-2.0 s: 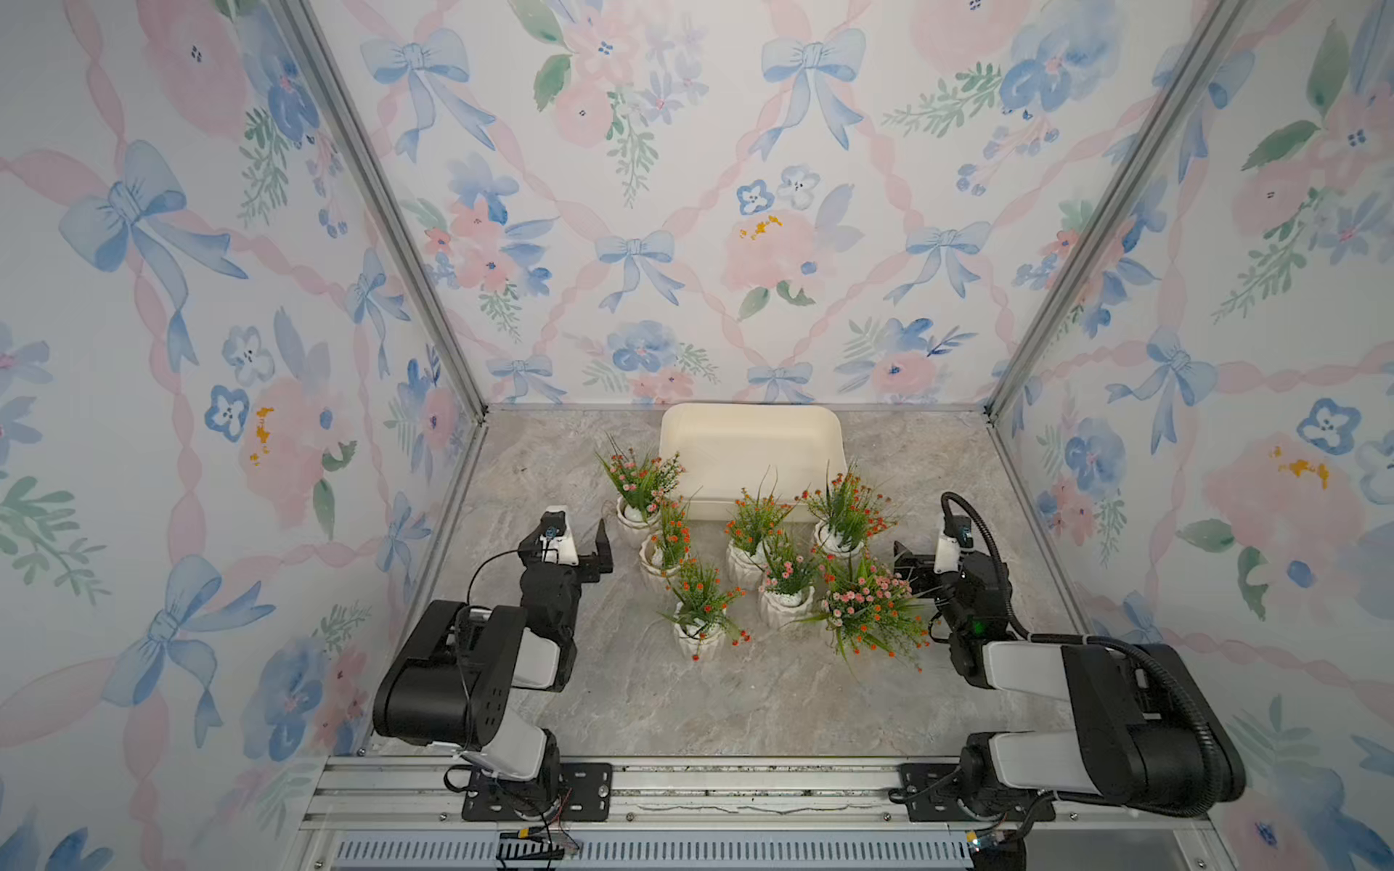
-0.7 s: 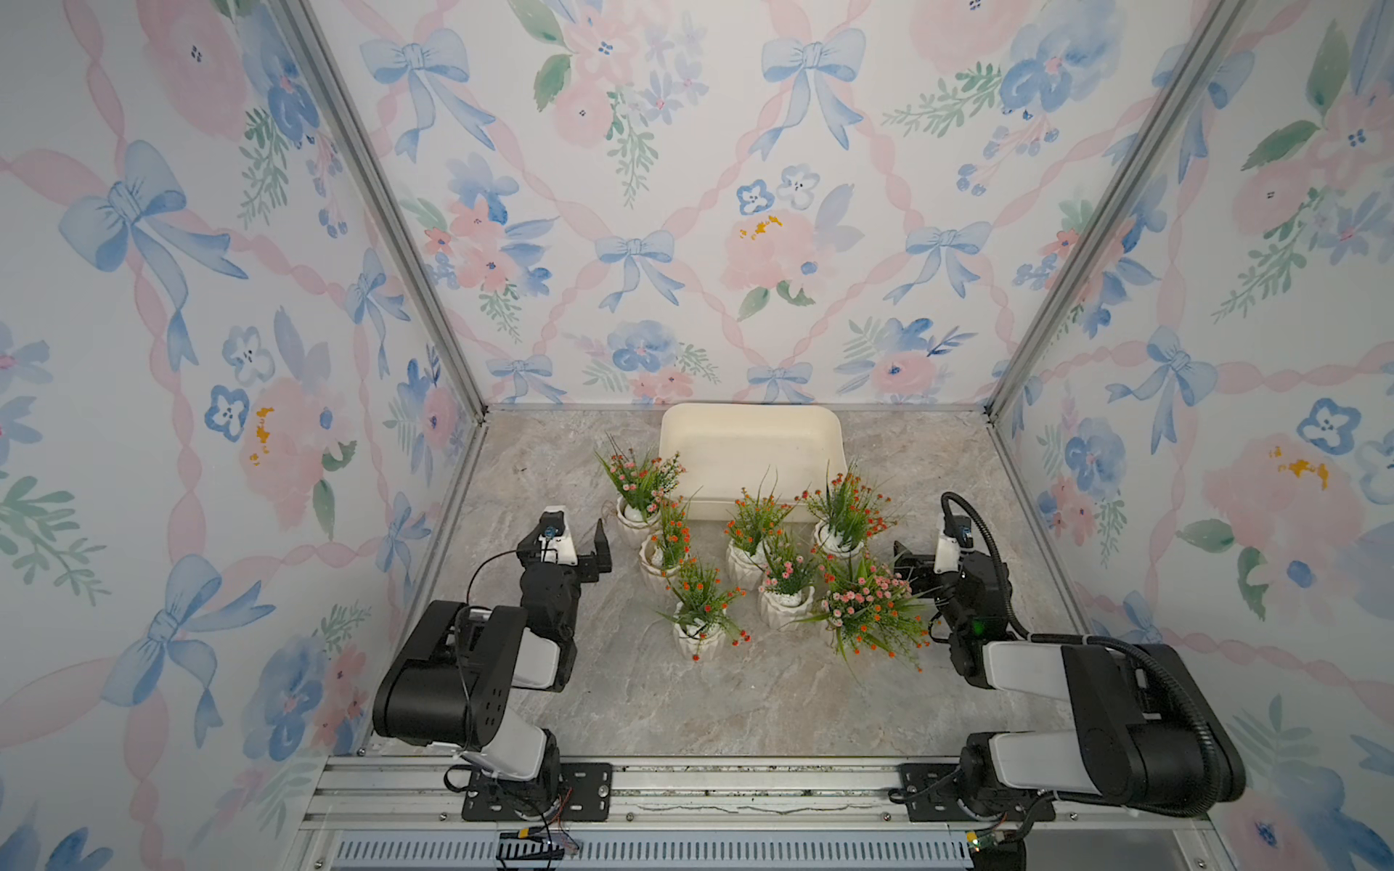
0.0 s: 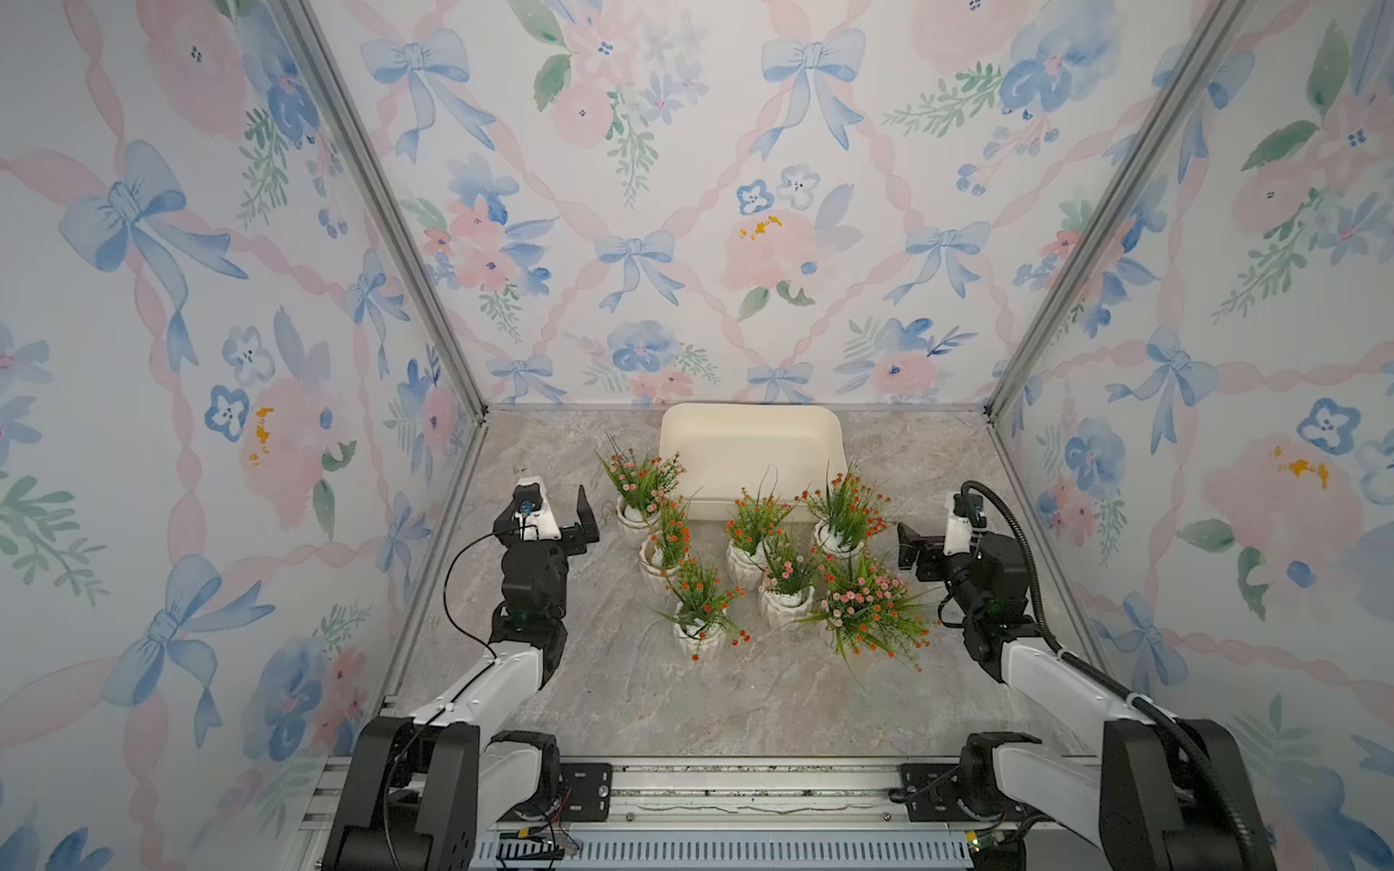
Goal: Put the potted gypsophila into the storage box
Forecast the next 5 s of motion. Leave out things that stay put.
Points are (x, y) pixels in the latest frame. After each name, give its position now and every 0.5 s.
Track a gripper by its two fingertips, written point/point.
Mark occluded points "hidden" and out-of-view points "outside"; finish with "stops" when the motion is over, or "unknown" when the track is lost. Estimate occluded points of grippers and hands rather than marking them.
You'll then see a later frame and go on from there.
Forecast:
robot's left gripper: (524, 497)/(582, 491) (506, 488)/(561, 466) (524, 485)/(575, 461) (555, 505)/(600, 476) (563, 519)/(610, 494) (585, 528)/(625, 509) (594, 521)/(626, 506) (602, 517)/(625, 507) (610, 515)/(626, 508) stops
robot's right gripper: (900, 525)/(953, 524) (943, 468)/(1007, 472) (955, 498)/(1017, 518) (942, 511)/(998, 535) (940, 517)/(996, 541) (938, 525)/(994, 549) (939, 531)/(995, 555) stops

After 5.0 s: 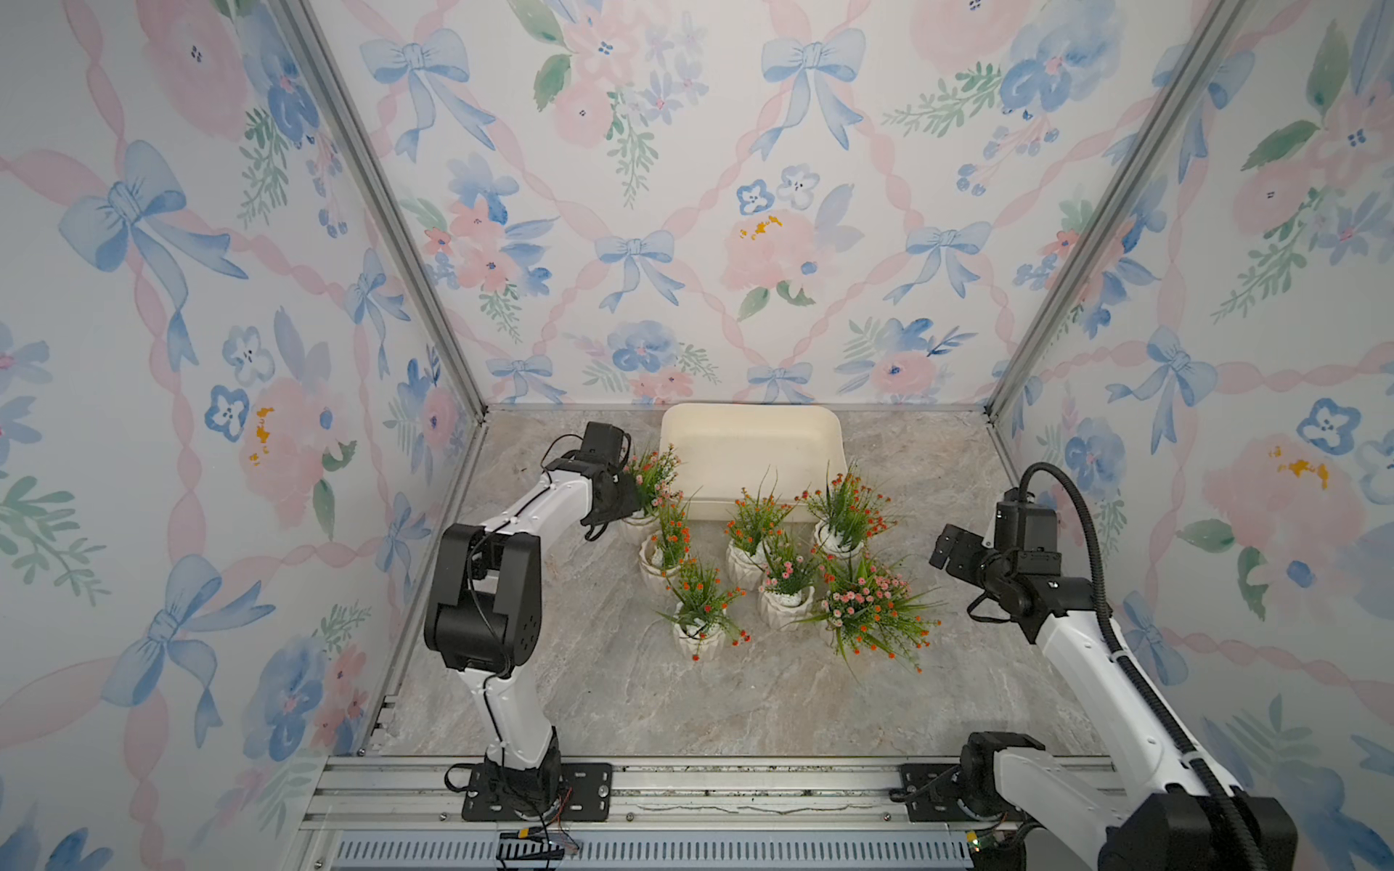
white pot with red-pink gypsophila: (642, 490) (638, 490) (638, 490) (635, 481) (645, 450) (668, 408) (696, 400) stops
robot's left gripper: (616, 511)/(625, 509) (615, 510)/(619, 509) (615, 510)/(619, 509) (607, 516)/(611, 515) (610, 473)/(614, 473) (641, 417)/(644, 417) (674, 406)/(677, 405) (675, 416)/(678, 416) (669, 412)/(672, 412) stops

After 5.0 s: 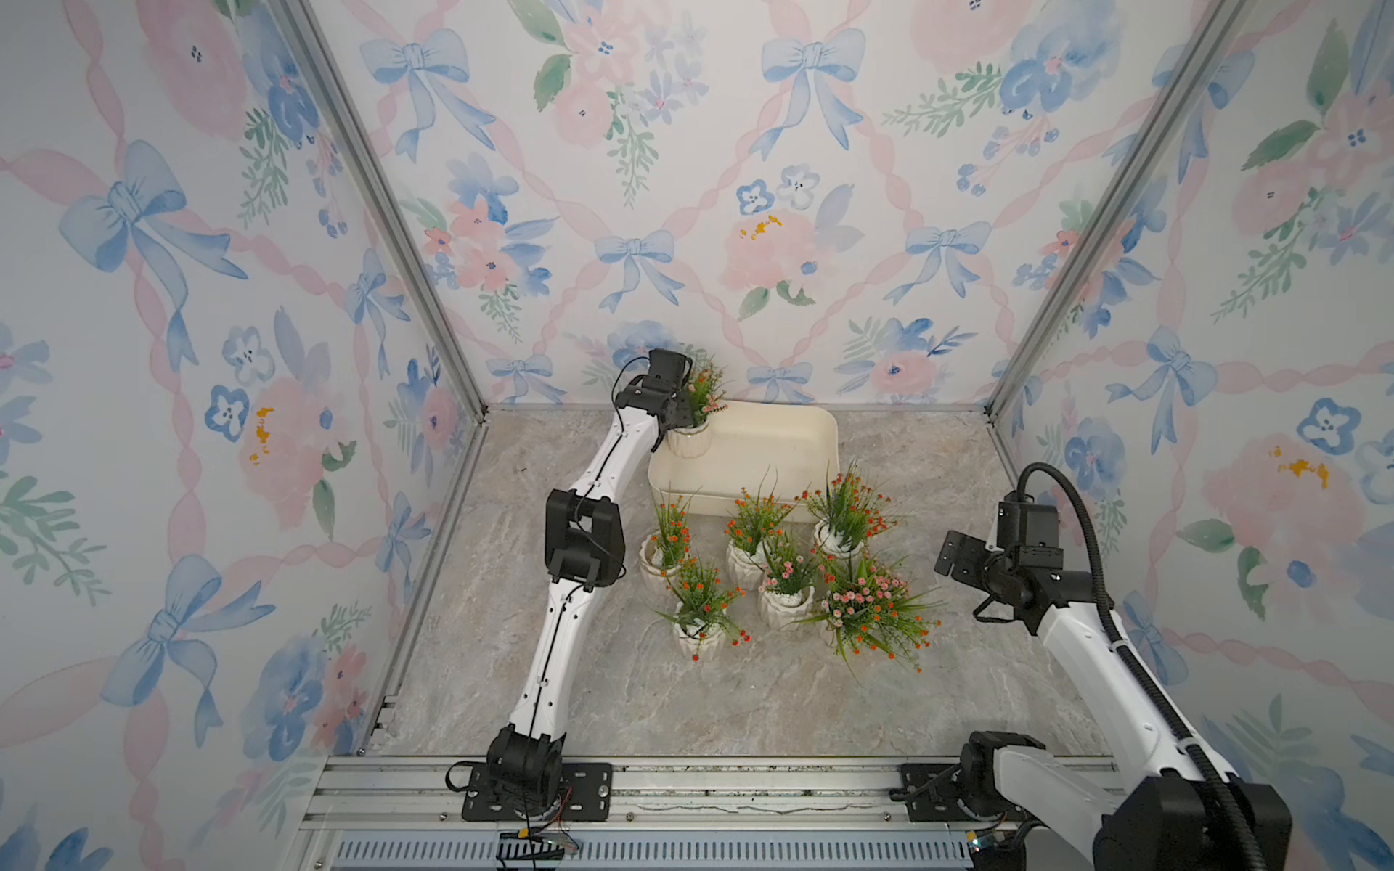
robot's left gripper: (661, 415)/(679, 412) (646, 415)/(677, 409) (619, 373)/(668, 362) (593, 405)/(647, 395) (564, 479)/(615, 466) (590, 550)/(628, 535) (612, 557)/(642, 544) (622, 555)/(649, 545) (629, 549)/(653, 542) (630, 556)/(651, 552) (635, 560)/(652, 557)
robot's right gripper: (945, 550)/(1003, 572) (942, 550)/(1001, 572) (941, 550)/(998, 571) (939, 532)/(995, 553) (908, 513)/(963, 530) (891, 512)/(945, 528) (905, 515)/(960, 534) (910, 527)/(964, 547) (909, 534)/(963, 554) stops

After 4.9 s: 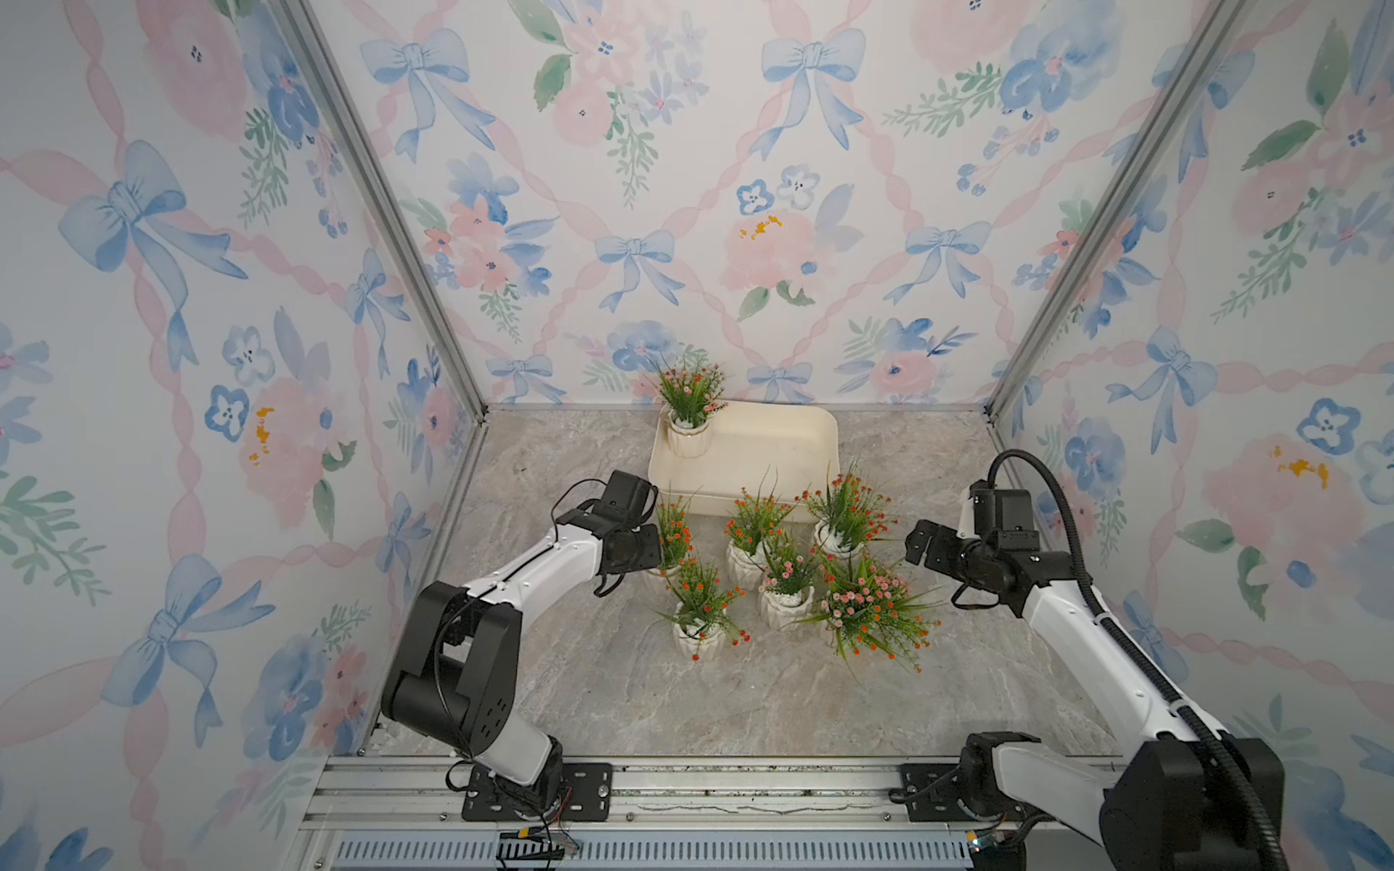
white pot with orange gypsophila: (666, 544) (669, 547) (661, 550) (658, 544) (658, 512) (671, 466) (686, 435) (688, 428) (684, 433) (677, 450) (675, 455)
robot's left gripper: (634, 558)/(652, 555) (640, 561)/(652, 559) (637, 563)/(642, 563) (634, 567)/(638, 567) (633, 531)/(637, 530) (645, 477)/(650, 477) (666, 435)/(670, 435) (669, 436)/(672, 436) (664, 435)/(667, 435) (655, 454)/(659, 455) (652, 463)/(655, 464)
robot's right gripper: (908, 540)/(961, 560) (908, 542)/(961, 562) (909, 542)/(962, 562) (909, 542)/(962, 562) (907, 542)/(960, 562) (907, 543)/(960, 564) (915, 545)/(968, 567) (933, 548)/(987, 572) stops

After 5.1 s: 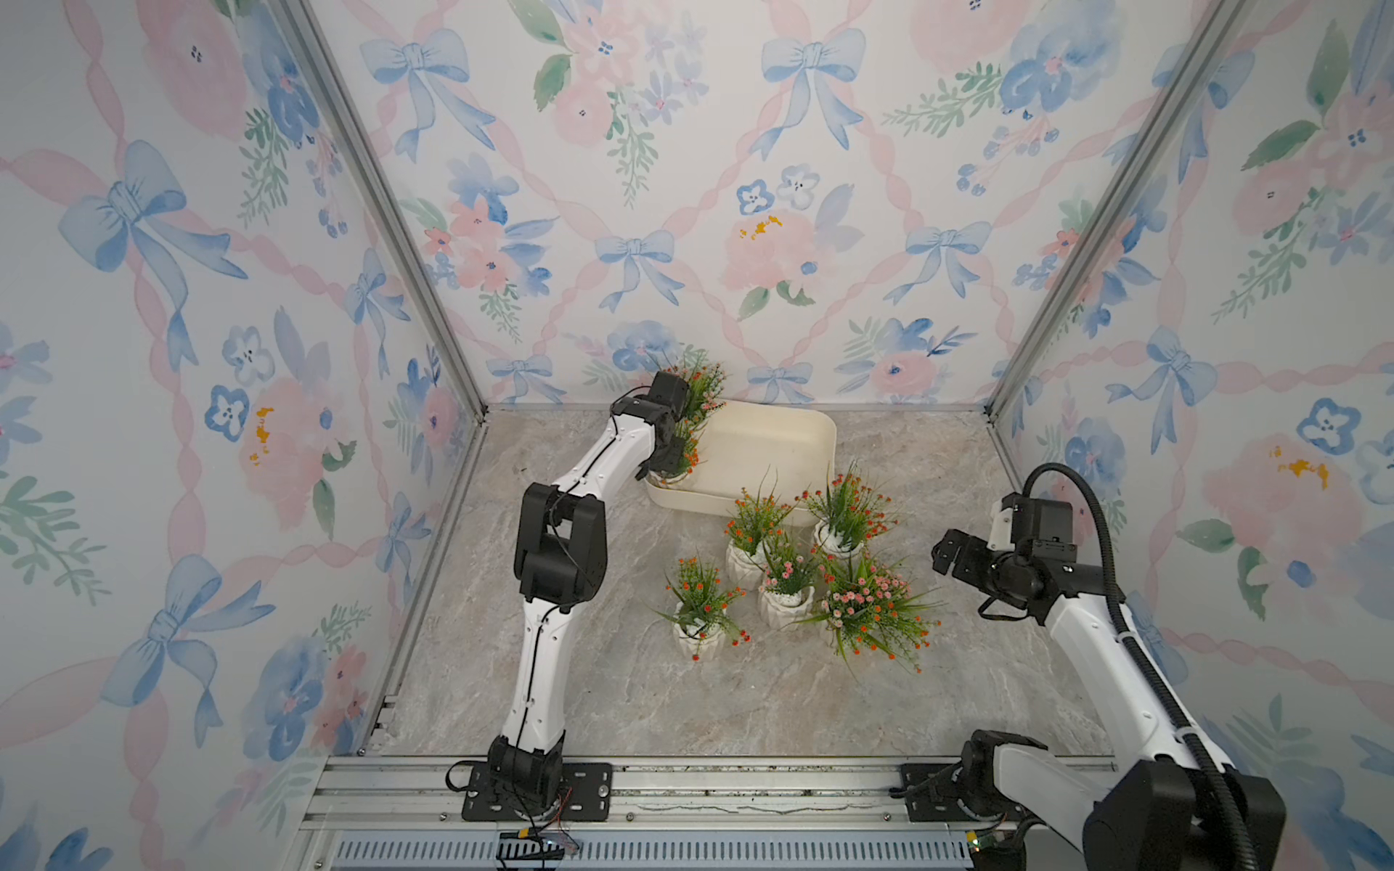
robot's left gripper: (651, 460)/(654, 461) (653, 459)/(656, 460) (648, 454)/(665, 459) (644, 448)/(667, 454) (619, 442)/(641, 443) (589, 446)/(626, 442) (565, 480)/(616, 471) (561, 495)/(613, 484) stops
robot's right gripper: (934, 551)/(987, 575) (934, 551)/(986, 576) (933, 551)/(986, 576) (934, 551)/(986, 576) (934, 545)/(987, 569) (897, 524)/(959, 528) (791, 552)/(848, 534) (739, 598)/(783, 589) (726, 608)/(766, 605) (721, 611)/(759, 612) (718, 613)/(756, 615)

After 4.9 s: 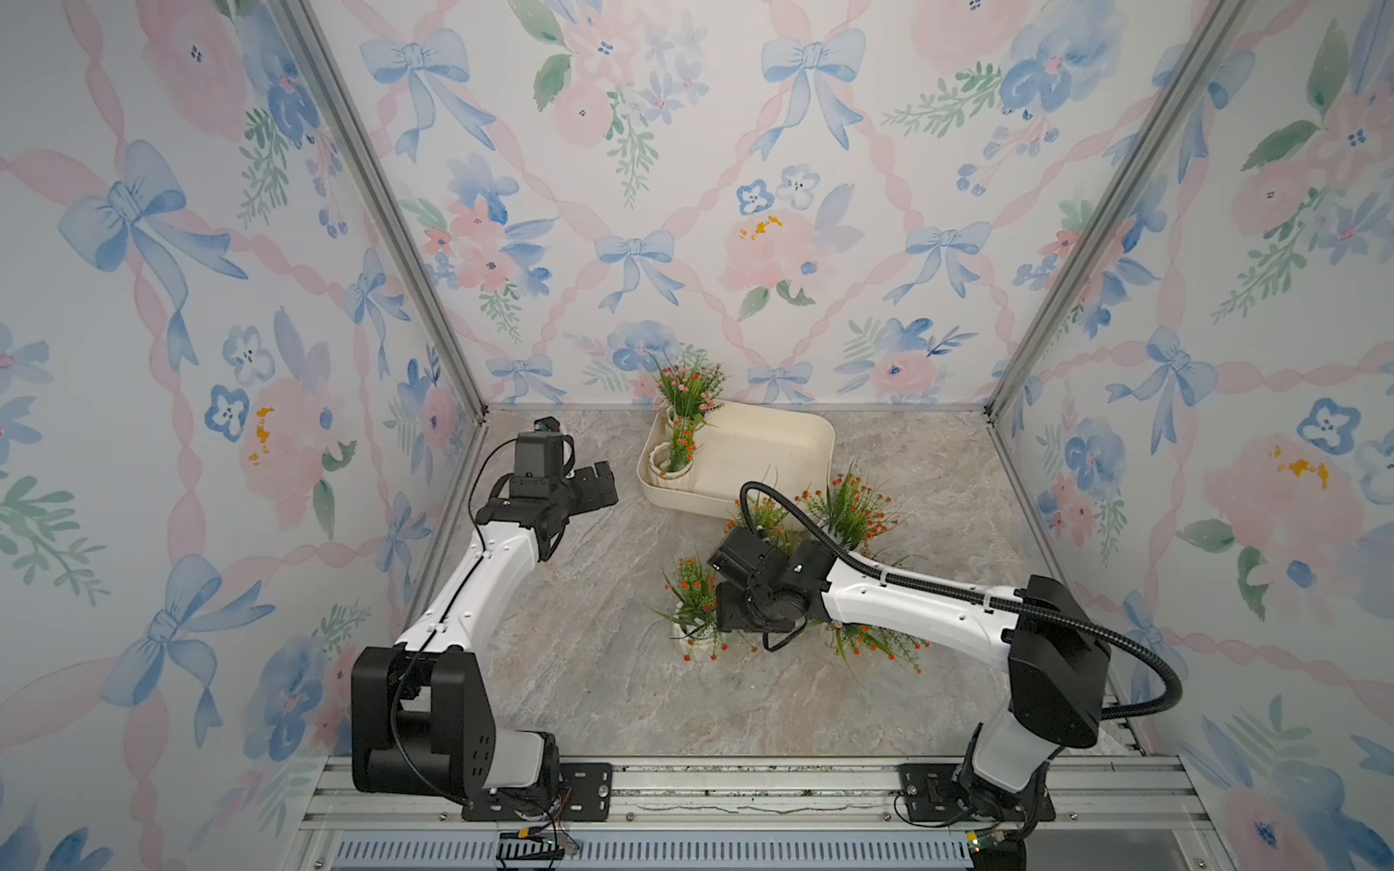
robot's right gripper: (718, 615)/(756, 616) (718, 611)/(756, 613) (728, 601)/(767, 601) (731, 638)/(771, 631) (731, 667)/(770, 658) (723, 640)/(761, 635) (719, 624)/(755, 623) (713, 622)/(744, 622) stops

